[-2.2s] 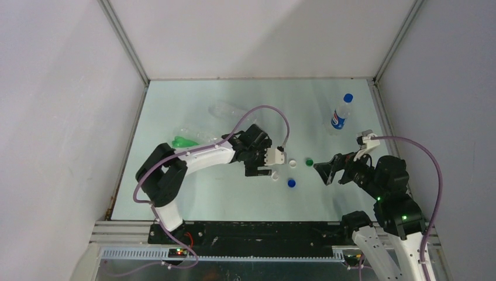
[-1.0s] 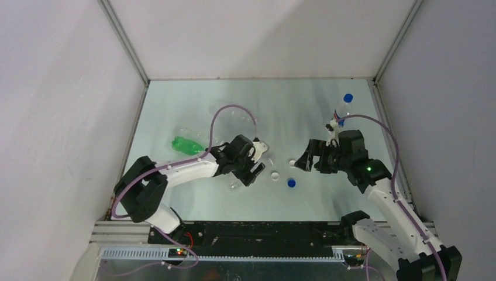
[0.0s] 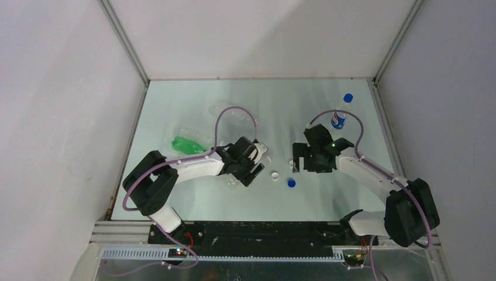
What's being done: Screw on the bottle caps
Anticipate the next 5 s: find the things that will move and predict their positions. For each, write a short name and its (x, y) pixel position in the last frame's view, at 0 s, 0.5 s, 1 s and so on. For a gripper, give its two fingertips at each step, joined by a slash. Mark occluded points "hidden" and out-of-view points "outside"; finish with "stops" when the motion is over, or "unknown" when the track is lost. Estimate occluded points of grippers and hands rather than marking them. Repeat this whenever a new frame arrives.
blue bottle cap: (291, 183) (291, 183) (290, 183) (289, 182) (289, 170) (289, 148) (288, 148) (288, 150) (286, 139) hidden hidden
clear plastic bottle: (248, 171) (247, 171) (246, 171) (247, 171) (250, 177) (253, 182) stops
robot's left gripper: (239, 169)/(251, 181) (235, 163)/(252, 176) (231, 152)/(249, 164) (234, 144)/(253, 156) (243, 147)/(260, 159) (269, 138)/(277, 159) (287, 142)/(288, 161) (291, 149)/(291, 155) (287, 139)/(289, 143) (290, 165)/(293, 168) (296, 175)/(299, 178)
robot's right gripper: (294, 170)/(316, 171) (291, 178)/(305, 178) (293, 181)/(297, 181) (293, 181)/(294, 181) (294, 175)/(294, 175) (291, 147)/(291, 147) (289, 146)/(289, 146) (288, 148)/(288, 148) (302, 145)/(311, 147) (324, 152)/(344, 159) (326, 161)/(348, 167)

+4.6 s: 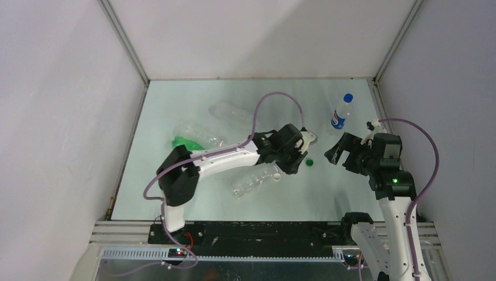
clear plastic bottle: (253, 182) (253, 182) (253, 182) (252, 181) (252, 181) (252, 181) (252, 181) (252, 181) (251, 180) (246, 177) (237, 167)
robot's left gripper: (293, 168)/(296, 171) (294, 177)/(297, 180) (285, 174)/(298, 185) (263, 140)/(284, 153) (233, 160)/(255, 170) (225, 151)/(247, 157) (242, 156)/(261, 166) (247, 164)/(265, 174) (248, 171)/(263, 182) (245, 174)/(256, 182) (238, 162)/(249, 169)
robot's right gripper: (326, 153)/(347, 161) (325, 161)/(348, 167) (328, 162)/(351, 166) (327, 156)/(351, 159) (313, 154)/(335, 155) (297, 155)/(319, 154) (292, 161)/(314, 159) (290, 169)/(311, 165) (289, 174)/(309, 169) (287, 177)/(304, 173) (289, 179)/(301, 177)

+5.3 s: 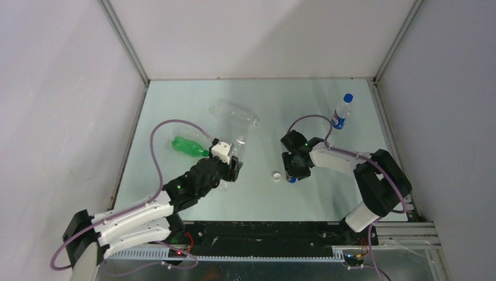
blue bottle cap: (292, 179) (290, 167) (288, 155) (285, 152) (281, 155) (277, 156) (274, 157) (275, 162) (277, 167) (275, 167) (274, 164)
clear plastic bottle: (232, 161) (233, 157) (234, 154) (237, 155) (241, 159) (242, 160) (243, 161) (245, 166) stops
robot's left gripper: (230, 156)/(241, 162) (226, 150)/(237, 157) (235, 144)/(245, 154) (248, 149)/(253, 163) (249, 153)/(252, 167) (251, 155)/(254, 170) (252, 157)/(255, 171) (253, 163)/(254, 177) (256, 168)/(256, 182) (252, 167)/(251, 181) (251, 164)/(251, 178)
robot's right gripper: (289, 180)/(298, 178) (290, 179)/(295, 178) (286, 153)/(291, 151) (286, 155)/(289, 149) (281, 158)/(282, 151) (275, 158)/(276, 151) (273, 160)/(274, 153) (275, 165)/(274, 158) (278, 171)/(276, 164) (276, 170)/(274, 163) (274, 168)/(273, 161)

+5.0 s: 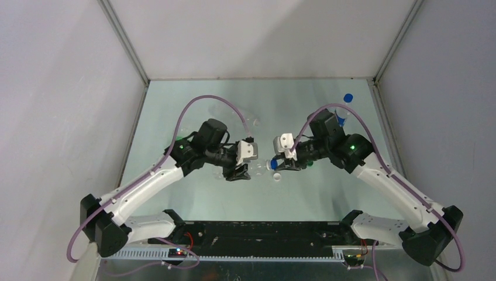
blue bottle cap: (274, 164) (272, 155) (271, 146) (273, 145) (275, 144) (278, 147) (278, 158) (277, 159) (276, 154) (274, 148) (273, 149)
clear plastic bottle: (243, 168) (244, 162) (246, 155) (251, 156) (256, 157) (261, 161) (262, 169) (262, 170) (256, 165) (249, 160) (248, 158)
robot's left gripper: (251, 164)/(251, 178) (252, 157)/(254, 170) (252, 143)/(257, 155) (252, 138)/(260, 148) (257, 143)/(264, 154) (267, 156)/(270, 168) (266, 167)/(266, 179) (266, 168)/(265, 180) (265, 166)/(265, 178) (252, 145)/(258, 156) (251, 141)/(257, 153)
robot's right gripper: (274, 168)/(273, 161) (272, 162)/(273, 157) (271, 148)/(274, 147) (272, 138)/(276, 140) (280, 130)/(288, 129) (285, 151)/(289, 136) (282, 161)/(282, 147) (279, 163)/(279, 151) (277, 161)/(277, 154) (274, 148)/(278, 147) (278, 133)/(287, 133)

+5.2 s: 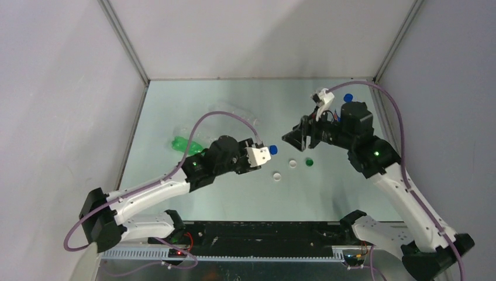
blue bottle cap: (273, 150) (281, 164) (283, 167) (283, 168) (280, 156) (278, 145) (279, 155) (282, 161) (283, 162) (281, 157) (280, 150)
clear plastic bottle: (248, 158) (257, 169) (260, 173) (259, 174) (255, 165) (250, 156) (252, 157) (255, 164) (256, 166) (255, 164) (254, 160)
robot's left gripper: (251, 148)/(256, 160) (263, 167)/(263, 180) (264, 169)/(263, 182) (264, 170)/(263, 182) (254, 155)/(257, 168) (251, 142)/(256, 154) (257, 153)/(259, 166) (261, 160)/(261, 173) (262, 162)/(262, 175) (260, 158)/(262, 171) (254, 146)/(259, 157)
robot's right gripper: (283, 137)/(292, 129) (286, 170)/(285, 152) (283, 177)/(280, 163) (281, 173)/(280, 165) (273, 160)/(276, 155) (275, 141)/(283, 137) (285, 167)/(286, 151) (284, 171)/(284, 155) (282, 168)/(282, 158) (279, 161)/(280, 154) (277, 148)/(281, 147)

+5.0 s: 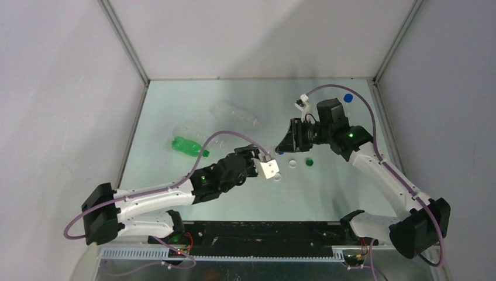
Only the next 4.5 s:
blue bottle cap: (280, 151) (280, 141) (280, 133) (284, 131) hidden hidden hidden hidden hidden hidden
clear plastic bottle: (253, 161) (257, 156) (259, 152) (270, 147) (324, 131) (339, 130) (343, 133) stops
robot's left gripper: (255, 147)/(259, 158) (256, 140)/(264, 151) (263, 141)/(272, 152) (258, 137)/(275, 155) (216, 137)/(239, 144) (191, 141)/(215, 144) stops
robot's right gripper: (277, 149)/(281, 148) (274, 136)/(286, 132) (272, 136)/(281, 132) (280, 133)/(285, 130) (327, 125)/(335, 125) (349, 120)/(357, 121) (353, 121)/(360, 122) (351, 120)/(360, 122) (348, 119)/(362, 123) (347, 118)/(369, 123)

